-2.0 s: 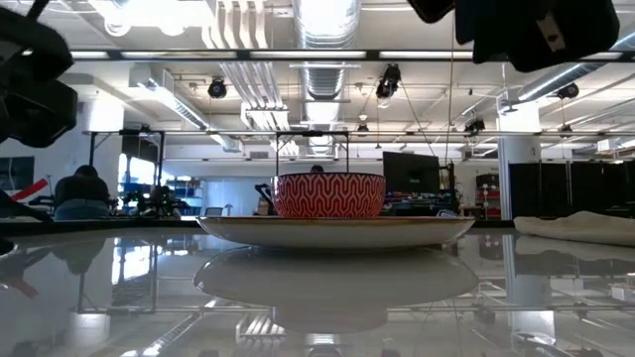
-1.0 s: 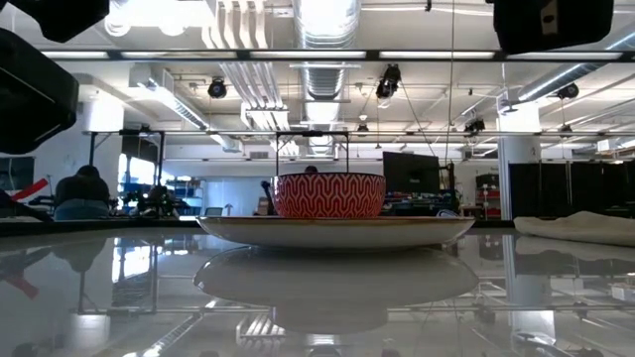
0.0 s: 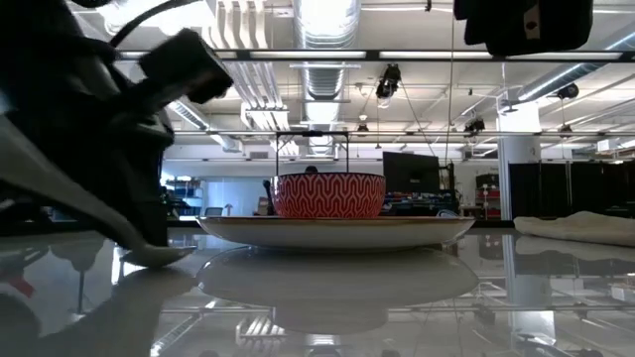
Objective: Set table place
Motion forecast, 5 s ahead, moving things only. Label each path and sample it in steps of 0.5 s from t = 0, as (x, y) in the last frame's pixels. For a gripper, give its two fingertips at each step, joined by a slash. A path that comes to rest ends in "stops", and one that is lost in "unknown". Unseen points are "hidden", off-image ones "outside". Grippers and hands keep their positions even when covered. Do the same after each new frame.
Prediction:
metal spoon: (81, 200) (182, 183) (195, 185) (198, 185) (231, 186) (244, 195) (302, 243) (322, 257) stops
robot's left gripper: (134, 324)/(134, 324) (190, 301)/(190, 301) (197, 298)/(197, 298) (200, 295)/(200, 295) (208, 287)/(208, 287) (218, 253)/(218, 253) (226, 215)/(226, 215) (160, 208)/(160, 208) (150, 252)/(150, 252) (176, 251)/(176, 251) (177, 251)/(177, 251)
robot's right gripper: (466, 22)/(472, 39) (378, 46)/(391, 67) (313, 109)/(331, 130) (245, 84)/(291, 140) (244, 74)/(294, 137) (267, 69)/(312, 129) (278, 16)/(307, 63) (394, 105)/(410, 126) (443, 184)/(443, 184) (436, 247)/(436, 247) (398, 264)/(398, 264)

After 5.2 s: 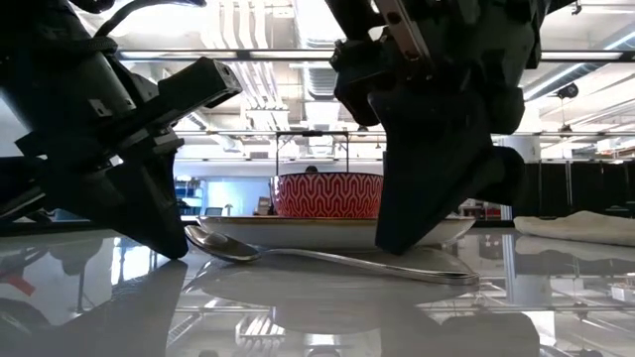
metal spoon: (322, 257) (324, 257) (335, 257) (335, 256) (329, 243) (319, 218) (309, 194) (310, 193) (306, 188) (311, 190) (308, 186)
robot's left gripper: (177, 251)/(177, 251) (184, 235)/(184, 235) (196, 207)/(196, 207) (223, 207)/(223, 207) (210, 249)/(210, 249) (206, 257)/(206, 257) (202, 260)/(202, 260) (200, 265)/(200, 265) (201, 266)/(201, 266) (199, 270)/(199, 270) (198, 273)/(198, 273)
robot's right gripper: (381, 253)/(381, 253) (382, 254)/(382, 254) (381, 254)/(381, 254) (381, 251)/(381, 251) (381, 245)/(381, 245) (354, 199)/(355, 201) (336, 168)/(348, 181) (345, 171)/(364, 191) (322, 118)/(344, 148) (379, 154)/(394, 176) (365, 138)/(379, 158)

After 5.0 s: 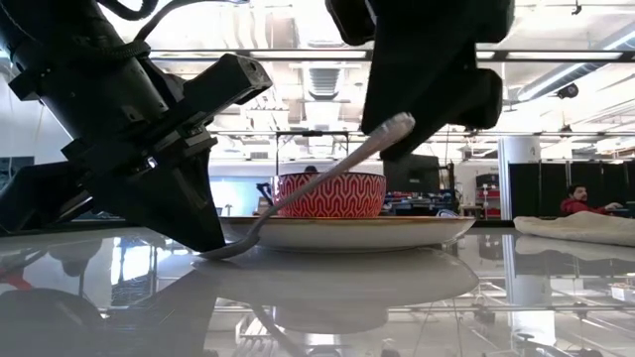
metal spoon: (308, 186) (308, 187) (316, 186) (317, 187) (283, 253) (262, 292) (262, 292) (262, 292) (262, 292) (261, 292) (178, 299)
robot's left gripper: (198, 273)/(198, 273) (199, 273)/(199, 273) (211, 267)/(211, 267) (219, 264)/(219, 264) (229, 253)/(229, 253) (226, 201)/(226, 201) (170, 221)/(170, 221) (176, 250)/(176, 250) (145, 173)/(145, 173) (138, 48)/(138, 48) (143, 24)/(143, 24)
robot's right gripper: (367, 138)/(382, 159) (376, 158)/(384, 168) (371, 153)/(372, 154) (348, 170)/(348, 171) (315, 187)/(316, 188) (267, 147)/(268, 149) (257, 176)/(258, 176) (254, 234)/(254, 234) (248, 195)/(248, 195) (291, 308)/(291, 308) (218, 311)/(218, 311)

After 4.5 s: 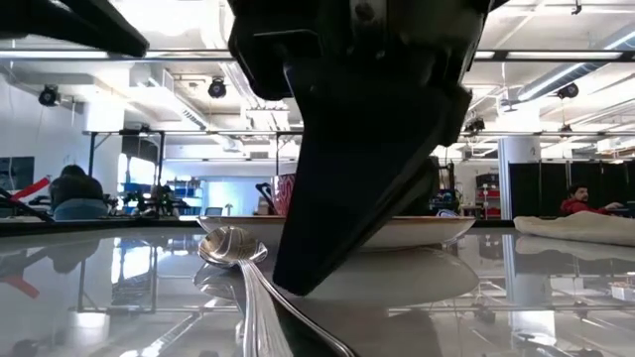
metal spoon: (261, 292) (178, 299) (131, 277) (121, 261) (121, 261) (123, 257) (133, 236) (142, 224) stops
robot's left gripper: (138, 48)/(138, 48) (143, 24)/(143, 24) (133, 19)/(133, 19) outside outside outside outside outside outside outside outside
robot's right gripper: (291, 308)/(291, 308) (218, 311)/(218, 311) outside (1, 213)/(1, 213) (129, 228)/(129, 228) (205, 232)/(205, 232) (227, 250)/(227, 250) (253, 284)/(253, 284) (251, 288)/(251, 288) stops

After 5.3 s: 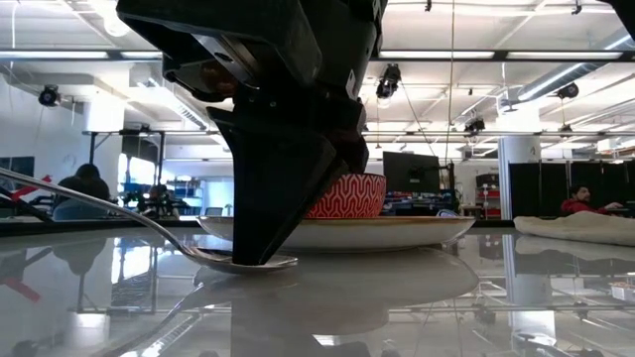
metal spoon: (145, 220) (145, 220) (145, 220) (145, 220) (145, 220) (144, 219) (141, 217) (138, 216) (139, 197) (181, 99) (217, 96)
robot's left gripper: outside outside outside outside outside outside outside outside outside outside (160, 53)/(160, 53)
robot's right gripper: (251, 290)/(251, 290) (250, 289)/(250, 289) (250, 289)/(250, 289) (250, 289)/(250, 289) (250, 289)/(250, 289) (248, 288)/(248, 288) (239, 286)/(239, 286) (235, 284)/(235, 284) (229, 109)/(229, 109) (345, 49)/(345, 49) (414, 10)/(414, 10)

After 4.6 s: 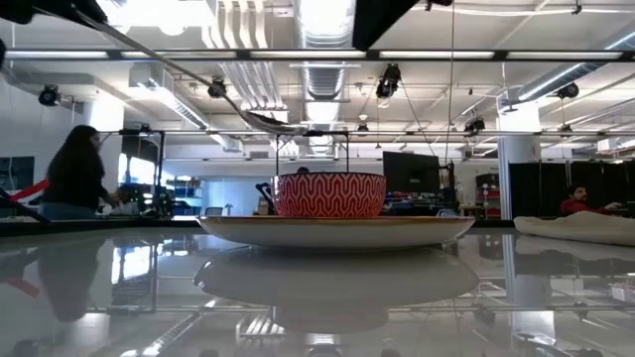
metal spoon: (192, 75) (224, 101) (256, 127) (275, 146) (275, 151) (277, 154) (278, 160) (278, 163) (279, 168) (280, 174) (281, 176)
robot's left gripper: (102, 20)/(102, 20) (174, 58)/(174, 58) (205, 92)/(205, 92) (237, 114)/(237, 114) (238, 116)/(238, 116) (238, 121)/(240, 119) (242, 117)/(252, 106) (233, 131)/(243, 121) (227, 136)/(238, 126) (211, 141)/(222, 131) (186, 140)/(197, 131)
robot's right gripper: (358, 47)/(358, 47) (425, 12)/(425, 12) (444, 36)/(444, 36) (444, 38)/(444, 38) (444, 39)/(444, 39) (444, 39)/(444, 39) (444, 39)/(444, 39) (445, 40)/(445, 40) (446, 43)/(446, 43) (447, 46)/(447, 46) (449, 52)/(449, 52)

